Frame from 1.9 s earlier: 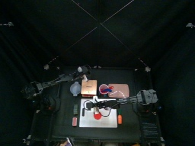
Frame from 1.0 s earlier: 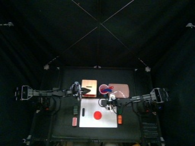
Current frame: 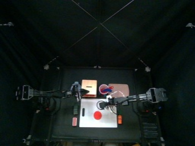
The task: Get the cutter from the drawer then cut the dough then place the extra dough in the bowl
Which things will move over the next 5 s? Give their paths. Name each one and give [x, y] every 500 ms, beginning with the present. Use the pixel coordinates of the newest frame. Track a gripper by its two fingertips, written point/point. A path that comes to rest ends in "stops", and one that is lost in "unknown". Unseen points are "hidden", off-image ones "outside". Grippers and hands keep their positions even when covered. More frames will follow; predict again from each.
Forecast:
robot's left gripper: [88, 90]/[88, 94] [88, 90]/[88, 94] [87, 91]/[87, 94] [86, 91]/[87, 94] [87, 92]/[87, 95] [87, 91]/[88, 97] [89, 103]/[88, 110] [92, 112]/[92, 118] [94, 111]/[94, 118] [95, 110]/[96, 117] [95, 111]/[96, 117]
robot's right gripper: [107, 107]/[106, 104] [101, 111]/[100, 107] [97, 116]/[97, 112] [97, 117]/[97, 113] [97, 117]/[96, 113] [96, 118]/[95, 111] [103, 115]/[102, 109] [104, 116]/[103, 110] [101, 118]/[101, 112] [100, 118]/[100, 112] [100, 118]/[99, 113]

